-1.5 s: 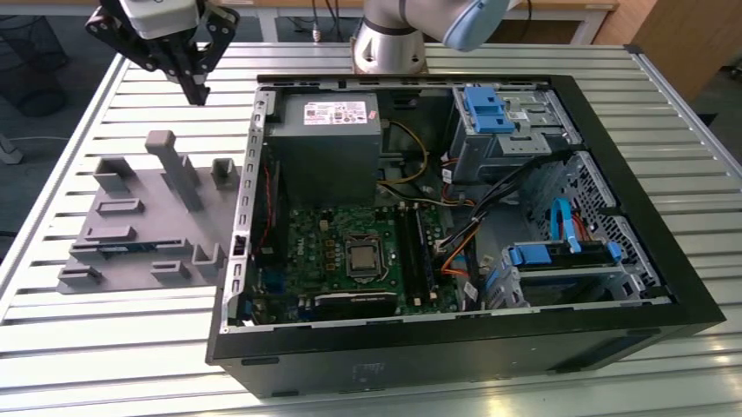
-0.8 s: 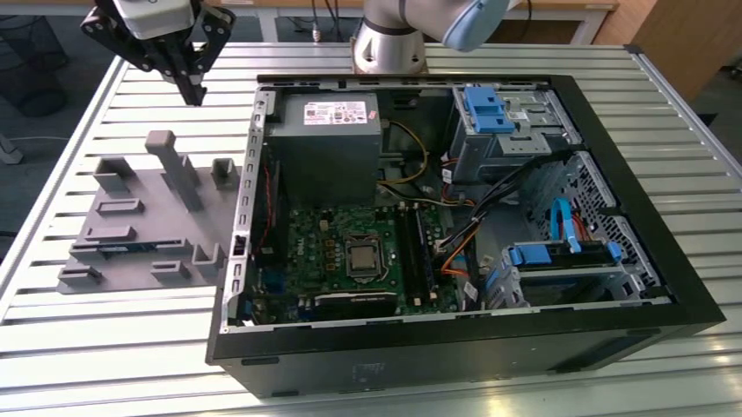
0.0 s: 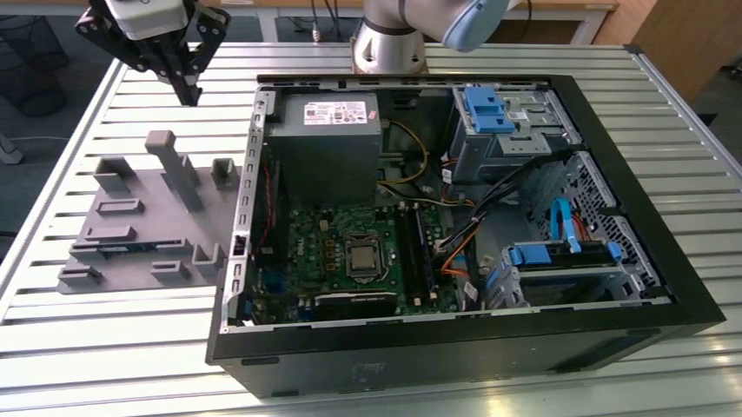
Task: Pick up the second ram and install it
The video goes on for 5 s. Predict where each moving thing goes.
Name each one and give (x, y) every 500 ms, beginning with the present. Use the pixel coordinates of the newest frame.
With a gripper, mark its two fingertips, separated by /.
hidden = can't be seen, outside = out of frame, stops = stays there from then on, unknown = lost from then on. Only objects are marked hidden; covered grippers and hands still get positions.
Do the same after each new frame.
gripper: (196, 107)/(195, 107) (193, 107)/(193, 107) (190, 108)/(190, 108) (187, 108)/(187, 108) (184, 108)/(184, 108) (178, 108)/(178, 108) (167, 109)/(167, 109) (161, 110)/(161, 110) (156, 111)/(155, 111) (149, 112)/(148, 112) (125, 114)/(125, 114)

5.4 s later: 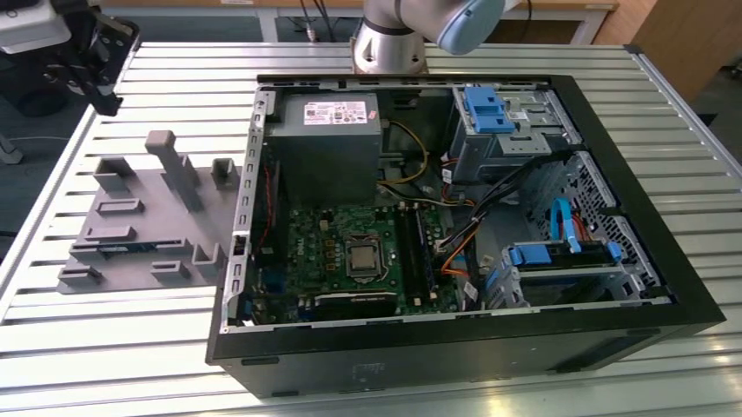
gripper: (117, 117)/(116, 116) (109, 122)/(108, 122) (102, 125)/(102, 125) (95, 127)/(95, 127) (88, 130)/(87, 130) (82, 132)/(81, 132) (77, 133)/(76, 133) (72, 136)/(72, 136) (69, 140)/(68, 140) stops

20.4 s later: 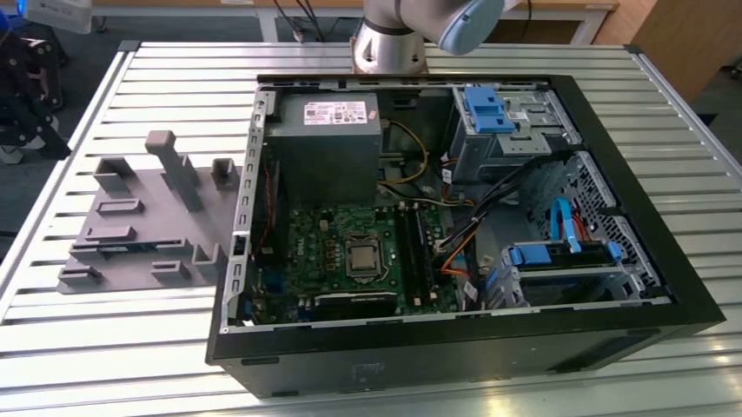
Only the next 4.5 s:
gripper: (65, 161)/(65, 161) (67, 163)/(67, 164) (69, 166)/(69, 167) (72, 166)/(69, 171) (73, 167)/(70, 172) stops

